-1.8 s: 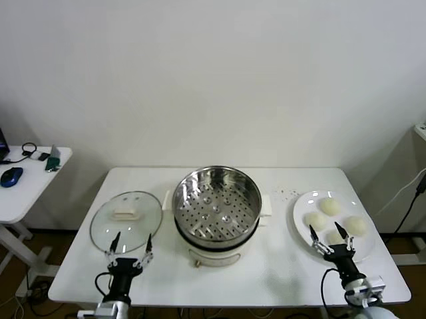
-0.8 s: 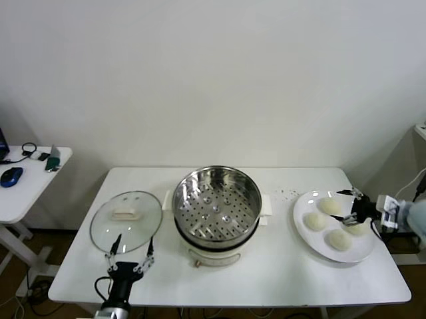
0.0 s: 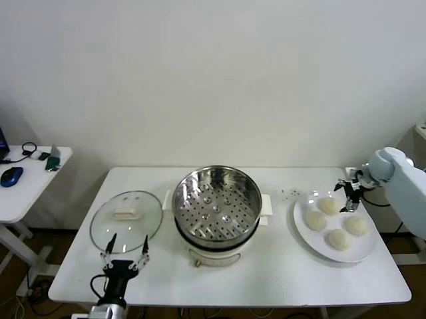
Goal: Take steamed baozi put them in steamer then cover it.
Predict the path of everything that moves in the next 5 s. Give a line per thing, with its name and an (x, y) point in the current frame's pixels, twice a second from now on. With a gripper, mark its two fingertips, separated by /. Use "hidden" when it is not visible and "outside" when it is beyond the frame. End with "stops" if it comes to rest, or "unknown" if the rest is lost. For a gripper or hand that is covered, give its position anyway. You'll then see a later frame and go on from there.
white baozi: (329, 206) (329, 206) (329, 206) (329, 205) (325, 195) (319, 178) (273, 159) (229, 159) (216, 190) stops
robot's left gripper: (117, 235)/(146, 237) (117, 235)/(147, 237) (117, 237)/(147, 239) (119, 239)/(148, 242) (120, 241)/(149, 243) (116, 243)/(146, 245) (116, 244)/(146, 246) (114, 246)/(145, 247) (113, 247)/(143, 249) (114, 249)/(144, 251) (114, 250)/(145, 252)
robot's right gripper: (336, 192)/(341, 213) (334, 197)/(340, 217) (328, 196)/(335, 216) (329, 198)/(336, 217) (329, 196)/(335, 213) (313, 169)/(321, 186) (263, 139)/(280, 153) (218, 160)/(240, 165) (207, 191)/(229, 191) (207, 194)/(228, 193) (208, 191)/(232, 191)

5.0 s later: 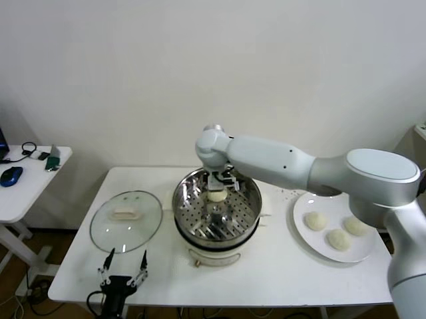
white baozi: (315, 221) (315, 221) (315, 221) (315, 221) (315, 221) (314, 221) (314, 219) (310, 207) (289, 163) (238, 159) (206, 180)
robot's left gripper: (114, 250)/(145, 252) (115, 251)/(146, 253) (118, 251)/(148, 253) (118, 250)/(148, 253) (115, 251)/(145, 253) (114, 253)/(145, 254) (114, 254)/(145, 256) (114, 254)/(145, 256) (120, 253)/(150, 255) (126, 250)/(156, 253) (121, 254)/(151, 258)
robot's right gripper: (208, 191)/(232, 191) (222, 174)/(247, 180) (272, 168)/(292, 186) (311, 190)/(321, 213) (320, 208)/(326, 229) (315, 209)/(319, 230) (313, 213)/(317, 232) (312, 202)/(315, 219) (286, 154)/(286, 171) (235, 150)/(236, 167) (202, 176)/(205, 194)

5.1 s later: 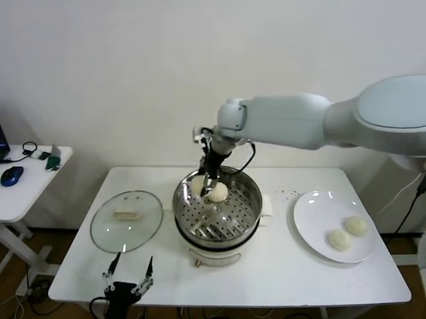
white baozi: (200, 185) (199, 204) (200, 212) stops
white baozi: (339, 239) (339, 239) (339, 239) (339, 239) (339, 239) (339, 239) (339, 239) (339, 239) (339, 239) (337, 233) (321, 207)
robot's right gripper: (200, 180)/(203, 199) (198, 197)/(202, 216) (198, 201)/(203, 223) (205, 192)/(212, 214) (255, 177)/(264, 199) (318, 195)/(328, 219) (338, 218)/(348, 243) (340, 228)/(349, 252) (336, 230)/(346, 253) (336, 230)/(345, 250) (317, 202)/(330, 220)

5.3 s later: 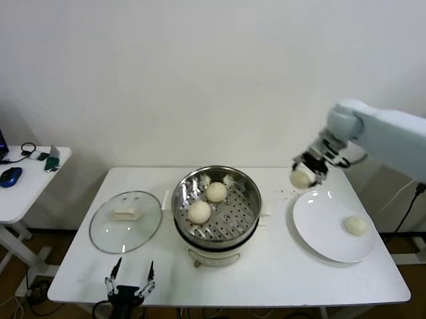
white baozi: (302, 177) (252, 181) (230, 192) (226, 207) (223, 221) (221, 227) stops
white baozi: (356, 225) (356, 225) (356, 225) (356, 225) (356, 225) (356, 225) (356, 225) (356, 225) (356, 225) (356, 225) (347, 216)
robot's left gripper: (121, 260)/(151, 263) (119, 262)/(149, 265) (116, 261)/(147, 263) (113, 264)/(144, 265) (110, 266)/(141, 267) (110, 266)/(141, 266) (114, 260)/(145, 262) (117, 259)/(147, 260) (118, 256)/(148, 257) stops
robot's right gripper: (292, 172)/(309, 188) (237, 173)/(260, 181) (209, 204)/(233, 204) (212, 226)/(236, 223) (211, 226)/(238, 222) (224, 191)/(251, 197) (280, 171)/(296, 192) (328, 193)/(340, 215) (354, 211)/(364, 233) (356, 215)/(365, 237) (354, 217)/(361, 237)

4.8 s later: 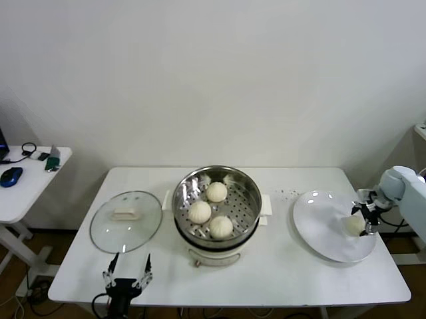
white baozi: (355, 225) (335, 202) (315, 180) (296, 157) (271, 173) (246, 189) (237, 200) (238, 206) stops
robot's left gripper: (118, 254)/(148, 255) (119, 254)/(149, 255) (122, 253)/(152, 255) (128, 249)/(157, 252) (131, 249)/(160, 254) (128, 250)/(158, 254) (129, 250)/(158, 254) (129, 248)/(158, 253) (125, 243)/(154, 247) (117, 235)/(147, 239) (108, 231)/(137, 239)
robot's right gripper: (354, 216)/(362, 238) (355, 217)/(361, 235) (336, 194)/(338, 212) (296, 150)/(297, 168) (253, 151)/(255, 169) (235, 181)/(239, 199) (239, 193)/(245, 212) (239, 191)/(246, 212) (246, 174)/(251, 196) (257, 149)/(251, 172) (284, 147)/(267, 162)

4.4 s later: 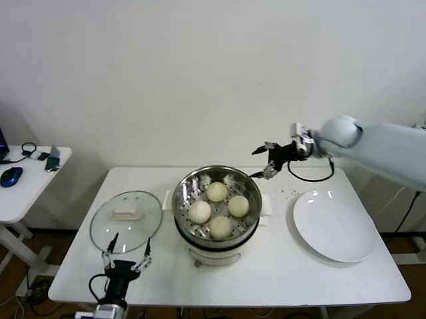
glass lid with cream handle: (126, 222) (126, 222) (126, 222) (126, 222) (126, 222) (126, 222) (125, 221) (123, 220) (122, 218) (105, 209) (101, 196)
robot's left gripper: (118, 236)/(148, 240) (108, 233)/(138, 240) (108, 223)/(130, 236) (118, 212)/(129, 229) (120, 203)/(125, 219) (118, 198)/(122, 214) (119, 193)/(123, 208) (123, 197)/(125, 205) (121, 198)/(121, 200) (103, 188)/(104, 189) (94, 173)/(95, 175)
robot's right gripper: (254, 154)/(251, 177) (277, 146)/(262, 163) (324, 152)/(302, 160) (359, 189)/(334, 192) (364, 212)/(338, 214) (364, 219)/(338, 222) (361, 222)/(335, 225) (358, 221)/(332, 226) (355, 219)/(330, 224) (353, 217)/(328, 222) (345, 214)/(321, 220)

